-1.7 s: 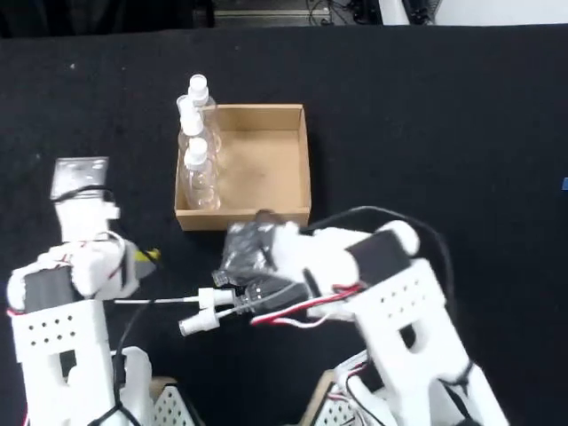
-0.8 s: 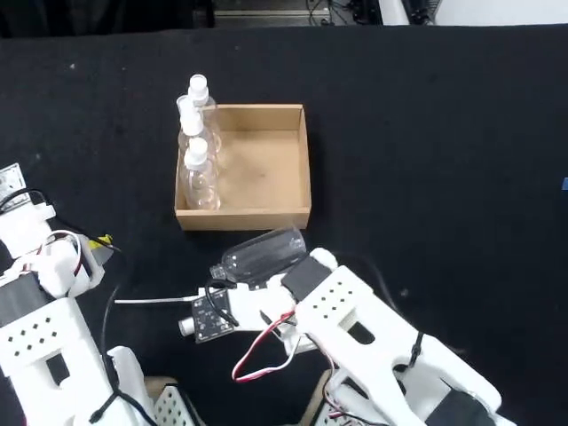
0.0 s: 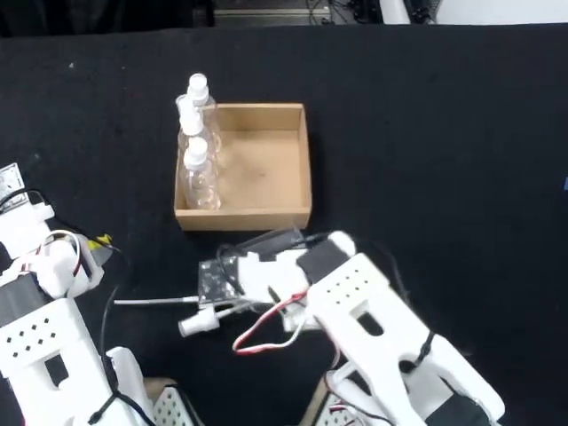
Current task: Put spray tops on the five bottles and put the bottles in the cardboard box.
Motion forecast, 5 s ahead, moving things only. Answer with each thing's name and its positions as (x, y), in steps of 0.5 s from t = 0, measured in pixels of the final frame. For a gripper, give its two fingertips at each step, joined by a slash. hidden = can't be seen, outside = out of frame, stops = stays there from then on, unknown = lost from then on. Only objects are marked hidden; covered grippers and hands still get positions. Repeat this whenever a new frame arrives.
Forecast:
clear plastic bottle: (284, 291) (304, 291) (323, 292) (305, 289) (261, 284) (195, 273) (134, 256) (133, 248) stops
left gripper: (75, 260)/(111, 237) (75, 259)/(111, 236) (75, 259)/(110, 235) (64, 258)/(98, 234) (45, 258)/(79, 232) (25, 268)/(56, 239) (6, 286)/(32, 255) (11, 285)/(37, 254) (39, 265)/(71, 237) (67, 246)/(104, 221) (85, 246)/(129, 221)
right gripper: (281, 312)/(272, 274) (297, 311)/(294, 273) (313, 309)/(315, 271) (293, 305)/(300, 268) (248, 298)/(262, 263) (180, 285)/(203, 255) (117, 268)/(149, 244) (140, 261)/(173, 239) (198, 260)/(233, 236) (257, 259)/(292, 234) (281, 260)/(317, 234)

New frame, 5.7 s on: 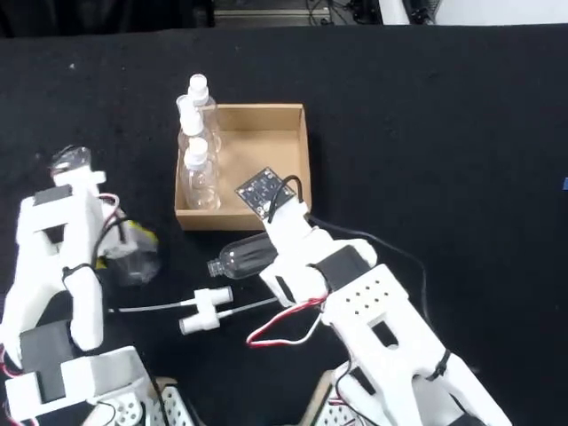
clear plastic bottle: (129, 246) (68, 262) (28, 286) (24, 289) (27, 289) (30, 290) (32, 291) (35, 295) (34, 299) stops
left gripper: (100, 264)/(156, 237) (47, 270)/(86, 269) (9, 283)/(44, 306) (11, 280)/(48, 303) (20, 278)/(65, 295) (20, 279)/(64, 298) (21, 281)/(63, 301) (23, 284)/(64, 306) (24, 284)/(68, 305) (23, 288)/(59, 311) (24, 290)/(59, 318)

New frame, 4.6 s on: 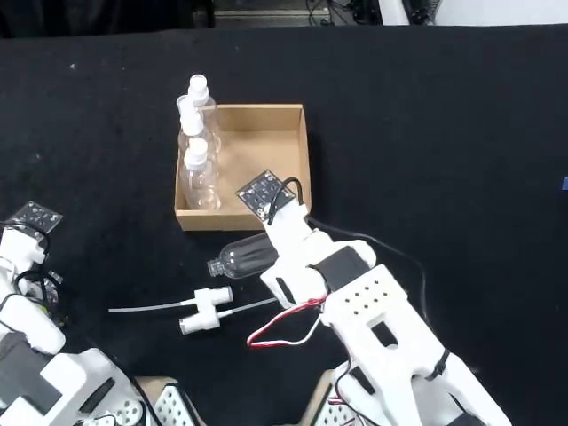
clear plastic bottle: (34, 300) (35, 301) hidden hidden hidden hidden hidden hidden hidden (85, 264) (87, 264)
white spray top with tube: (219, 313) (219, 313) (219, 313) (219, 313) (219, 313) hidden hidden hidden hidden (412, 229) hidden
left gripper: (22, 289)/(57, 313) (24, 290)/(59, 319) (6, 286)/(31, 277) outside outside outside outside outside outside (54, 247)/(93, 221) (56, 248)/(96, 223)
right gripper: (282, 265)/(318, 240) (282, 265)/(318, 240) (248, 305)/(267, 273) (221, 327)/(229, 294) (201, 336)/(201, 306) (203, 335)/(202, 311) (210, 318)/(213, 300) (260, 272)/(273, 258) (354, 224)/(373, 219) (402, 204)/(422, 203) (401, 211)/(420, 207)

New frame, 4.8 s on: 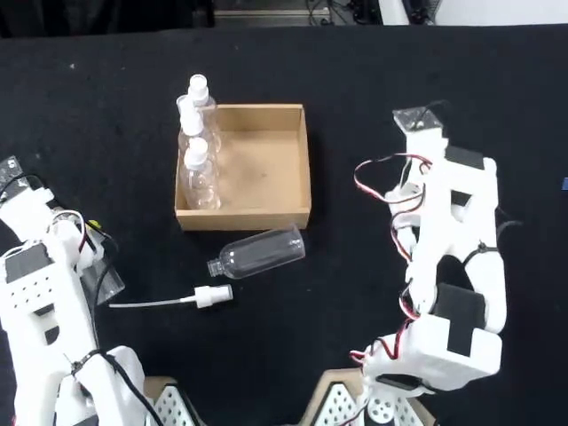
clear plastic bottle: (87, 264) (87, 264) (87, 264) (87, 264) (87, 264) (89, 265) (89, 257) (86, 236) (89, 220) (92, 206) (95, 200)
white spray top with tube: hidden hidden (409, 224) hidden hidden hidden (353, 168) (298, 130) (257, 95) (248, 68) (248, 62)
left gripper: (56, 248)/(96, 223) (56, 248)/(96, 223) (56, 248)/(96, 223) (56, 248)/(96, 223) (56, 248)/(96, 223) (57, 248)/(97, 224) (58, 243)/(99, 220) (58, 229)/(102, 210) (63, 214)/(111, 197) (65, 200)/(113, 182) (68, 193)/(115, 175)
right gripper: (402, 203)/(422, 201) (399, 222)/(418, 217) (400, 199)/(421, 198) (403, 194)/(423, 193) (406, 189)/(425, 189) (383, 169)/(404, 169) (341, 143)/(368, 141) (280, 113)/(316, 107) (233, 83)/(277, 71) (222, 56)/(270, 44) (222, 50)/(270, 38)

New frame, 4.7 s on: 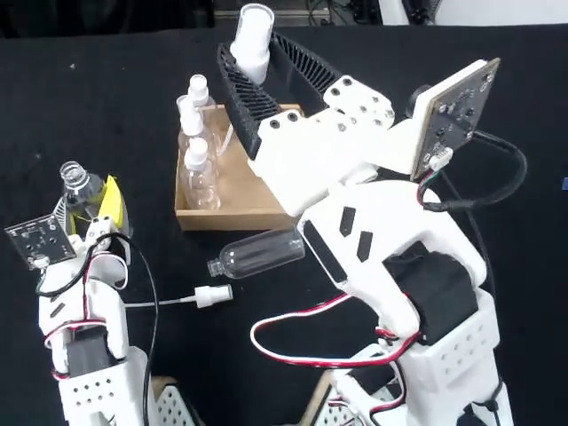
clear plastic bottle: (91, 201) (98, 199) (105, 198) (110, 183) (116, 173) (117, 173) (123, 175) (134, 176) stops
white spray top with tube: (248, 59) (248, 65) (247, 71) (203, 47) (147, 47) (106, 57) (92, 45) (95, 47) (102, 55) (112, 47) (121, 82)
left gripper: (63, 194)/(111, 176) (71, 192)/(118, 175) (78, 190)/(126, 174) (82, 172)/(133, 158) (87, 161)/(140, 147) (88, 161)/(141, 148) (95, 160)/(148, 150) (108, 158)/(161, 154) stops
right gripper: (222, 46)/(271, 35) (222, 52)/(270, 40) (222, 58)/(269, 45) (175, 38)/(227, 23) (117, 40)/(171, 21) (75, 52)/(123, 29) (57, 39)/(103, 14) (60, 42)/(105, 15) (70, 53)/(112, 27) (82, 43)/(121, 20) (86, 75)/(124, 48)

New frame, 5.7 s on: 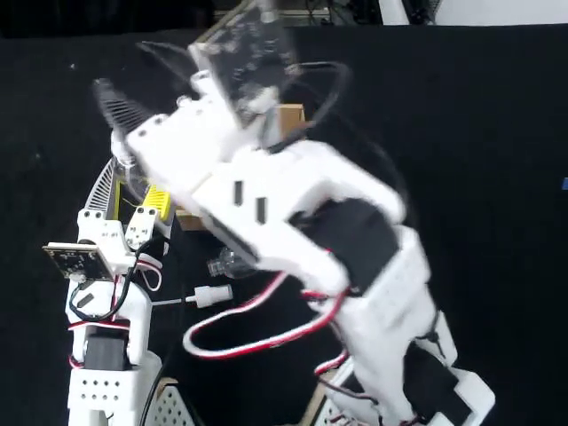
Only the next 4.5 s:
clear plastic bottle: (138, 176) (91, 182) (37, 191) (16, 207) (11, 218) (37, 214) (51, 209) (66, 208) (82, 208) (77, 203)
white spray top with tube: (123, 154) (70, 151) (9, 160) (2, 190) (3, 216) (14, 186) (27, 179) (45, 175) (63, 172) (57, 169)
left gripper: (113, 158)/(165, 155) (59, 166)/(110, 150) (1, 180)/(49, 155) (0, 202)/(29, 177) (0, 216)/(22, 188) (8, 207)/(45, 182) (20, 201)/(61, 177) (38, 201)/(79, 179) (57, 200)/(98, 180) (51, 195)/(93, 174)
right gripper: (98, 82)/(140, 44) (263, 85)/(294, 75) (298, 119)/(318, 118) (293, 171)/(305, 169) (292, 181)/(303, 178) stops

